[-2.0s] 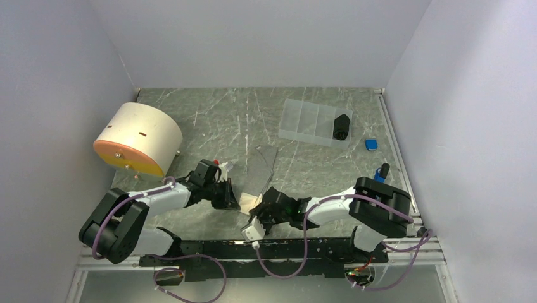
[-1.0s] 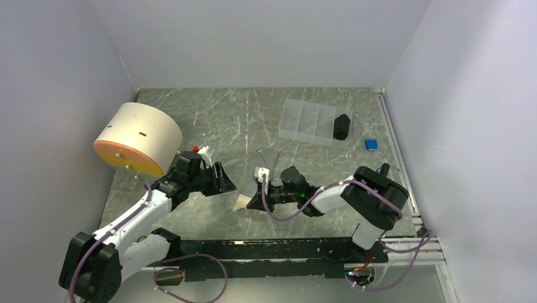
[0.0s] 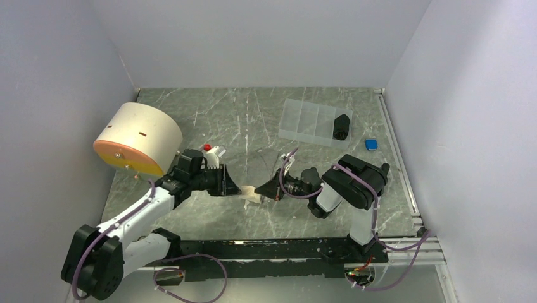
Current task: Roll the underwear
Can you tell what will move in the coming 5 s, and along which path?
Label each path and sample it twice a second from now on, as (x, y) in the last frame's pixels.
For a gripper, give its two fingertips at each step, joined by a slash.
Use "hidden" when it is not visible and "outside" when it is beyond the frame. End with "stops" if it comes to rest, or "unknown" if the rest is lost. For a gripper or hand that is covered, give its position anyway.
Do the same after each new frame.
robot's left gripper: (238, 192)/(241, 192) (248, 194)/(250, 194) (250, 194)/(251, 194) (250, 194)/(251, 194) (250, 193)/(251, 194) (250, 192)/(251, 192) (245, 179)/(254, 181) (233, 200)/(246, 197) (237, 193)/(245, 189) (241, 190)/(243, 190) (243, 190)/(243, 190)
robot's right gripper: (255, 190)/(255, 190) (257, 193)/(258, 193) (258, 193)/(259, 193) (260, 181)/(266, 179) (258, 192)/(258, 192) (257, 191)/(257, 191) (261, 194)/(261, 194) (262, 194)/(262, 194) (262, 194)/(262, 194) (260, 193)/(263, 193) (256, 190)/(266, 189)

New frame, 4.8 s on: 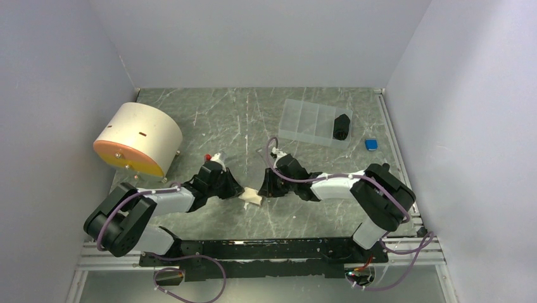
robot's left gripper: (243, 190)/(243, 190) (243, 190)/(243, 190) (244, 189)/(244, 189) (244, 189)/(244, 189) (237, 189)/(247, 186) (235, 196)/(244, 189) (241, 196)/(242, 195) (241, 196)/(241, 195) (240, 196)/(241, 196) (228, 197)/(239, 191) (227, 193)/(237, 189)
robot's right gripper: (259, 193)/(263, 192) (250, 173)/(267, 164) (250, 205)/(251, 194) (254, 205)/(254, 195) (253, 197)/(253, 197) (251, 199)/(251, 199) (249, 204)/(250, 202) (247, 213)/(250, 201) (250, 204)/(250, 203) stops

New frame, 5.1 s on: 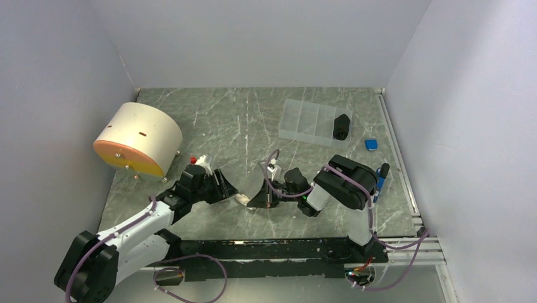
robot's left gripper: (228, 194)/(237, 191) (234, 200)/(240, 198) (239, 196)/(244, 194) (239, 196)/(244, 195) (238, 196)/(244, 195) (233, 196)/(245, 192) (239, 192)/(247, 188) (241, 191)/(242, 190) (239, 192)/(241, 191) (239, 192)/(240, 192) (233, 194)/(244, 189)
robot's right gripper: (248, 205)/(248, 204) (249, 204)/(249, 204) (250, 199)/(256, 198) (247, 198)/(254, 191) (249, 201)/(252, 199) (251, 199)/(252, 198) (252, 199)/(253, 198) (253, 200)/(259, 193) (248, 202)/(254, 190) (249, 206)/(252, 197) (252, 203)/(253, 201)

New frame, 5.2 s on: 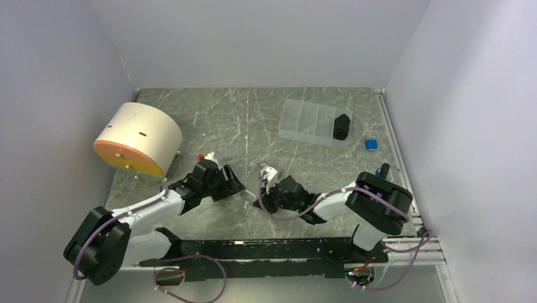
robot's left gripper: (232, 193)/(244, 187) (237, 191)/(249, 187) (244, 192)/(252, 190) (247, 190)/(254, 188) (247, 190)/(253, 188) (243, 190)/(254, 187) (245, 189)/(255, 186) (248, 186)/(258, 183) (252, 184)/(257, 182) (251, 184)/(256, 182) (244, 185)/(256, 180)
robot's right gripper: (254, 203)/(255, 202) (258, 200)/(259, 200) (259, 198)/(260, 199) (260, 184)/(266, 181) (256, 201)/(261, 193) (262, 191)/(263, 190) (265, 188)/(265, 187) (266, 188)/(267, 187) (266, 183)/(272, 178) (262, 188)/(267, 183) (267, 182)/(268, 181)

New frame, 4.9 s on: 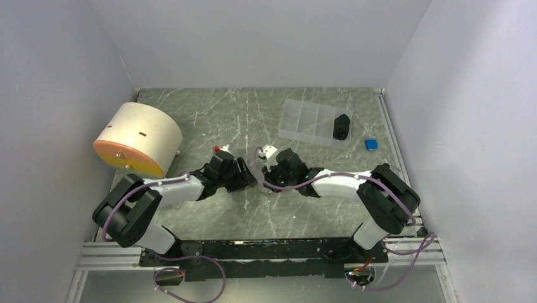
grey underwear with cream waistband: (264, 177) (265, 175) (265, 174) (265, 174) (265, 175) (261, 177) (251, 184) (248, 186) stops
robot's left gripper: (245, 185)/(256, 180) (247, 181)/(260, 176) (254, 176)/(261, 172) (255, 176)/(258, 175) (255, 177)/(258, 176) (254, 177)/(257, 175) (222, 183)/(237, 174) (223, 195)/(236, 188) (232, 192)/(245, 186) (236, 187)/(242, 184) (235, 187)/(240, 185)
robot's right gripper: (265, 184)/(266, 182) (268, 181)/(268, 180) (267, 182)/(268, 181) (264, 180)/(270, 173) (261, 189)/(266, 178) (263, 184)/(265, 181) (247, 196)/(249, 193) (245, 194)/(247, 193) (248, 192)/(250, 191) (247, 195)/(249, 193) (249, 183)/(256, 176)

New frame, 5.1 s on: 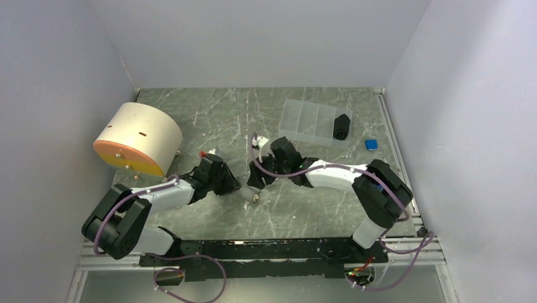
grey underwear with cream waistband: (248, 186) (248, 186) (250, 185) (251, 184) (251, 184) (251, 183) (254, 182) (255, 181) stops
robot's left gripper: (235, 187)/(240, 185) (234, 188)/(239, 185) (229, 186)/(244, 179) (238, 186)/(248, 182) (239, 185)/(248, 181) (238, 185)/(250, 179) (238, 184)/(250, 179) (244, 181)/(254, 176) (245, 180)/(254, 175) (247, 176)/(255, 173) (248, 175)/(255, 172)
robot's right gripper: (248, 184)/(255, 177) (247, 194)/(248, 192) (253, 188)/(254, 188) (255, 188)/(258, 187) (246, 190)/(253, 181) (248, 190)/(250, 187) (256, 185)/(257, 184) (258, 182)/(263, 179) (249, 185)/(255, 179) (254, 180)/(261, 174) (254, 182)/(262, 174)

